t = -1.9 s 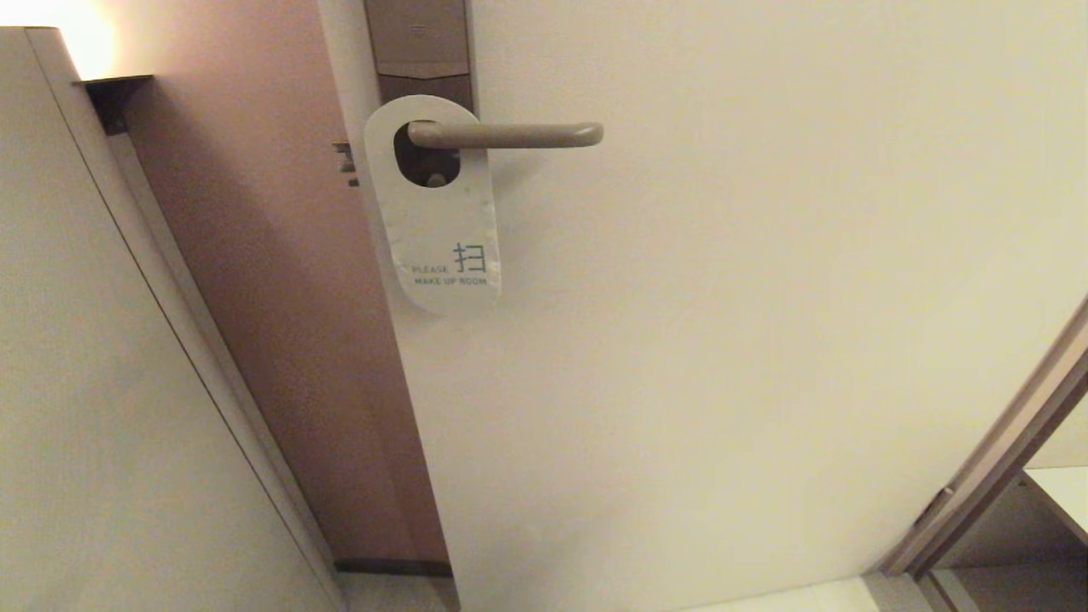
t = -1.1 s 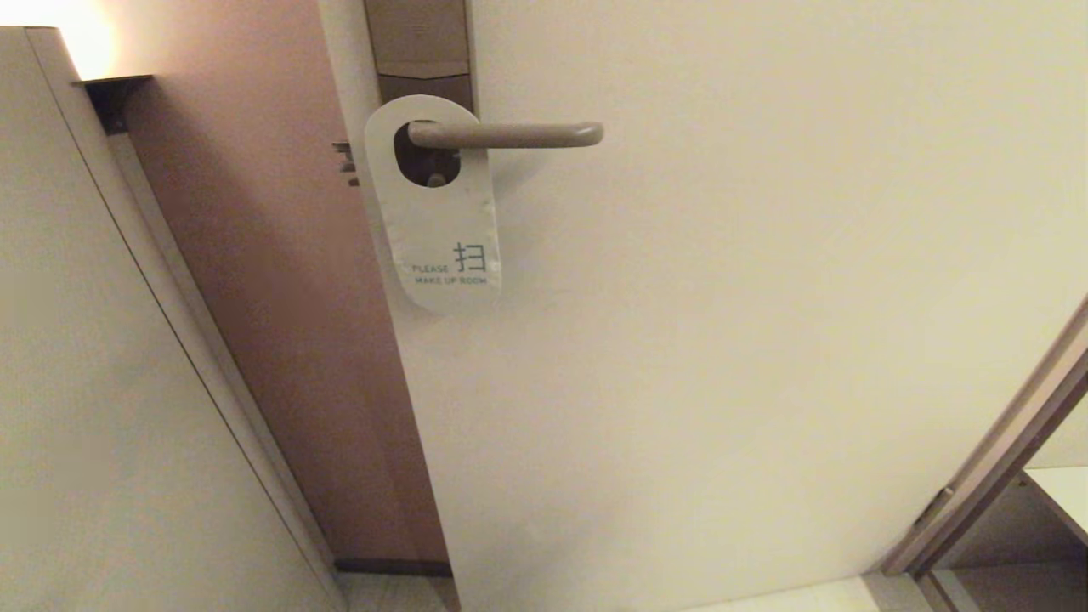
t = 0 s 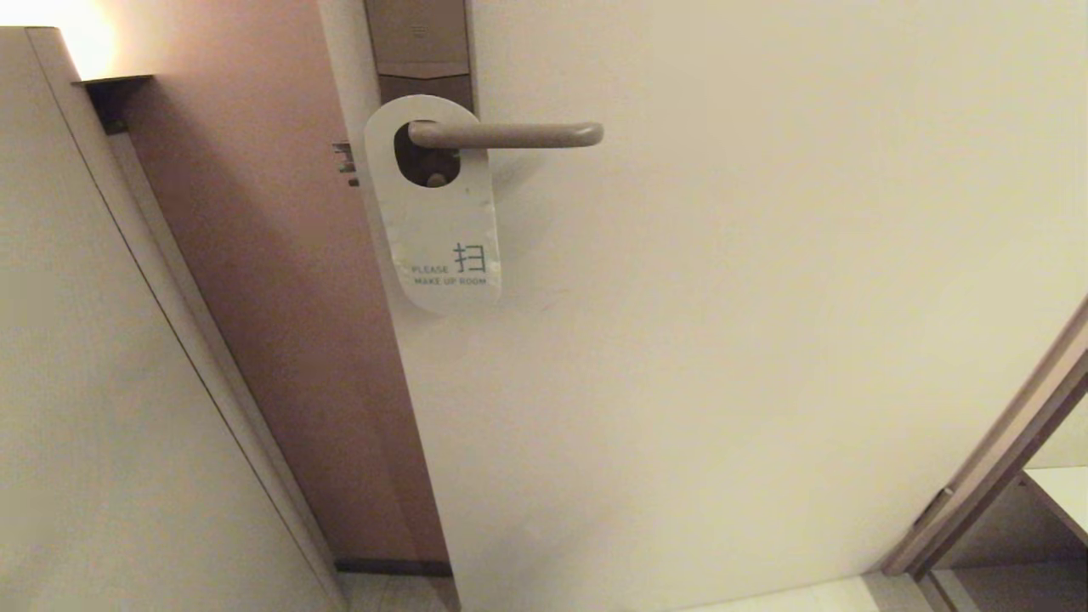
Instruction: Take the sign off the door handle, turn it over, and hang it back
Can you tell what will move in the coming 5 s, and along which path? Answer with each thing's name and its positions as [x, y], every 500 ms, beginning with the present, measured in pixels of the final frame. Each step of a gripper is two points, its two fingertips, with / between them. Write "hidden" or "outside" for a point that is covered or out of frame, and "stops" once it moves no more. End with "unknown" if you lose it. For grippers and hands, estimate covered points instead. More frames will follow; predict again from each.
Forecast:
robot's left gripper: outside outside [84, 339]/[87, 339] [270, 207]/[271, 207] [332, 237]/[332, 237] [335, 266]/[335, 267] [315, 271]/[315, 272] [324, 267]/[323, 267] [340, 262]/[334, 275] [350, 247]/[335, 282] [364, 241]/[344, 281]

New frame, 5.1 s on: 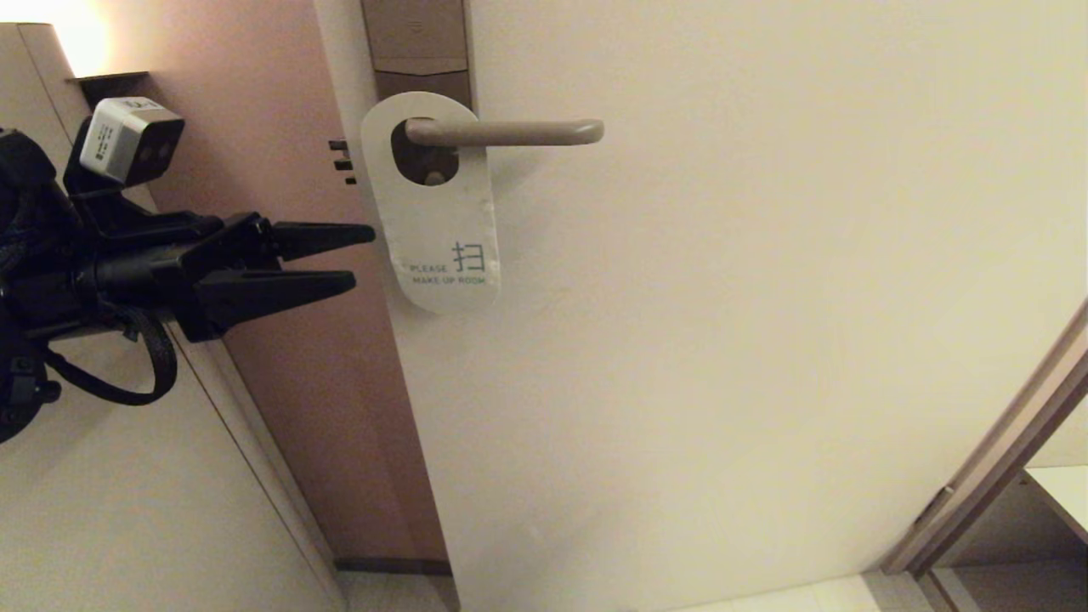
robot's left gripper: [368, 238]/[348, 280] [381, 237]/[359, 281] [386, 237]/[362, 285] [358, 227]/[340, 270] [374, 228]/[357, 270] [385, 222]/[370, 262] [389, 221]/[372, 263] [401, 224]/[381, 269] [406, 239]/[385, 289] [424, 238]/[414, 283] [447, 232]/[437, 279]

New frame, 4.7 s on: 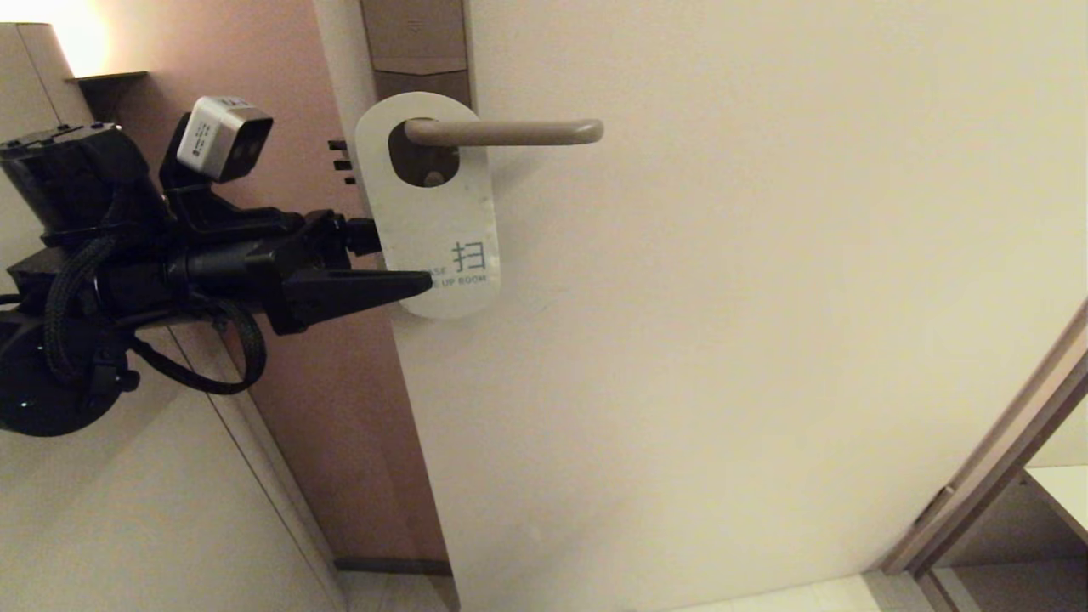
robot's left gripper: [435, 235]/[425, 281] [450, 234]/[441, 281] [460, 239]/[451, 288] [463, 241]/[458, 280] [461, 254]/[461, 255] [460, 249]/[460, 250] [462, 221]/[462, 222] [458, 233]/[459, 234] [458, 236]/[459, 237] [470, 232]/[472, 233] [473, 228]/[475, 229]

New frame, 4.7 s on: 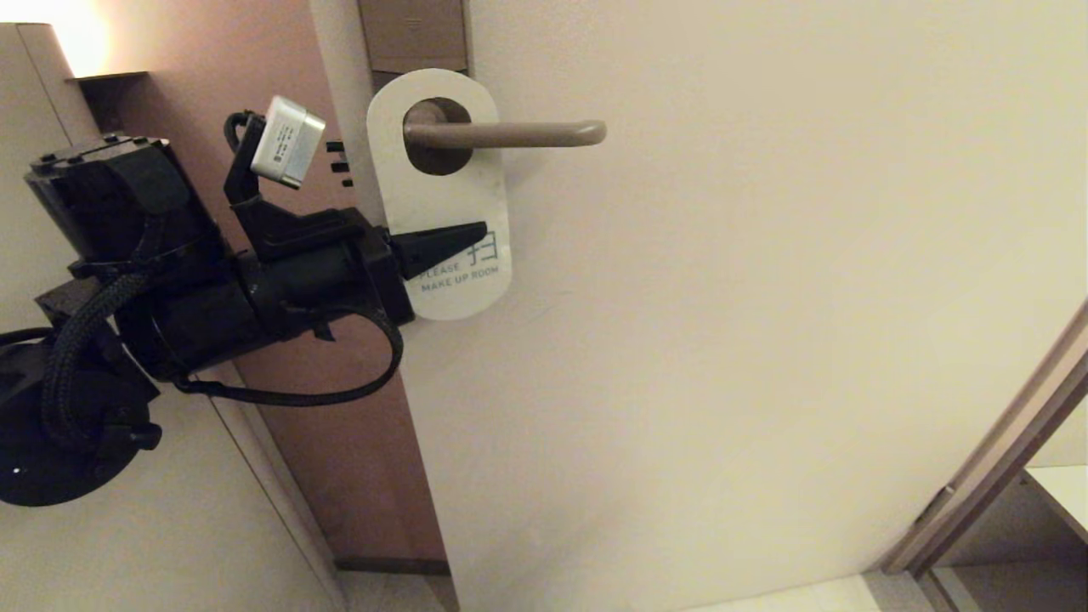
white door hanger sign: [442, 195] [451, 195] [460, 194] [472, 198] [507, 203] [538, 197] [551, 193] [561, 191] [567, 189] [571, 189] [596, 189]
robot's left gripper: [476, 230]/[477, 231] [469, 226]/[471, 227] [482, 226]/[484, 227] [490, 231]/[493, 232] [521, 239]/[524, 240] [540, 221]/[543, 222] [554, 218]/[557, 219] [564, 218]/[567, 219] [567, 216]/[570, 217] [574, 213]/[576, 214] [600, 214]/[602, 215]

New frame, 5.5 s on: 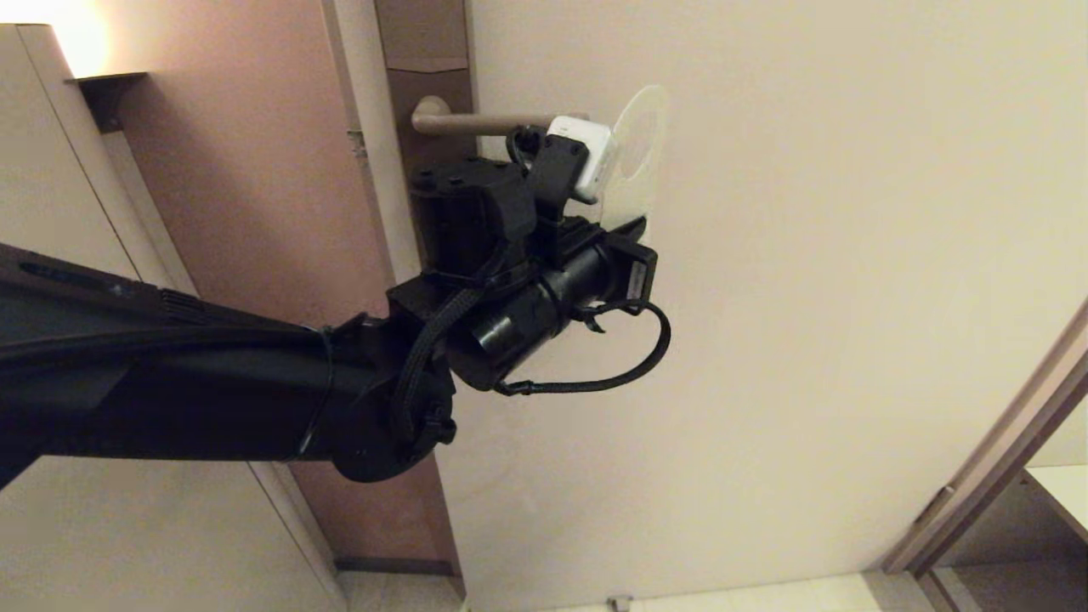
white door hanger sign: [629, 194] [677, 190] [675, 227] [662, 247] [656, 255] [659, 259] [667, 270] [675, 282] [683, 282] [691, 277] [711, 281]
robot's left gripper: [635, 221]/[638, 222] [702, 223]/[705, 224] [709, 287]/[712, 289] [692, 311]/[694, 313] [692, 311]/[695, 313] [696, 310]/[698, 312] [706, 305]/[709, 307] [719, 340]/[721, 342] [725, 346]/[726, 348] [731, 340]/[732, 342] [758, 356]/[760, 358]
robot's right gripper: outside outside outside outside outside outside [1064, 406]/[1065, 404] [941, 469]/[940, 467] [872, 522]/[836, 440] [829, 502]/[788, 397] [782, 478]/[743, 367]

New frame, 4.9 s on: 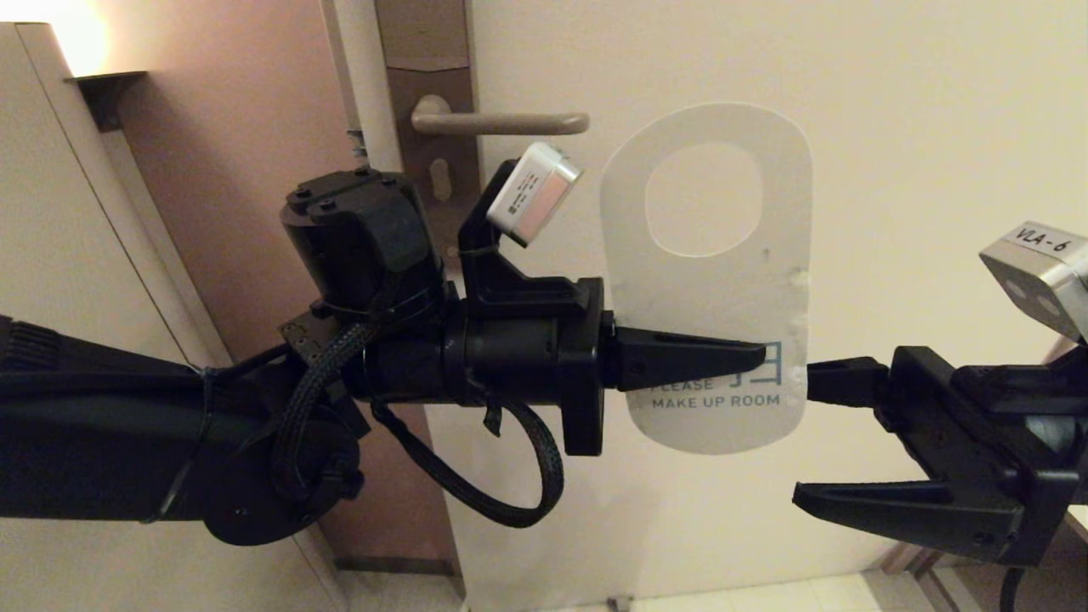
white door hanger sign: [709, 280] [718, 284] [719, 286] [717, 286] [715, 287] [718, 288] [723, 291] [725, 293] [729, 306] [735, 313] [741, 302]
robot's left gripper: [750, 351]/[752, 354] [759, 356]/[762, 359] [760, 357]/[762, 360] [758, 356]/[760, 359] [757, 357]/[759, 359] [759, 359]/[761, 361] [768, 365]/[770, 368] [754, 349]/[794, 404] [704, 340]/[756, 421] [644, 327]/[691, 414] [580, 349]/[601, 403]
robot's right gripper: [793, 490]/[752, 377] [758, 488]/[719, 370] [723, 494]/[691, 369] [694, 495]/[668, 369] [686, 489]/[663, 365] [677, 444]/[666, 387] [673, 415]/[673, 412] [674, 418]/[674, 414] [678, 430]/[678, 426] [689, 432]/[688, 429] [690, 415]/[690, 412]

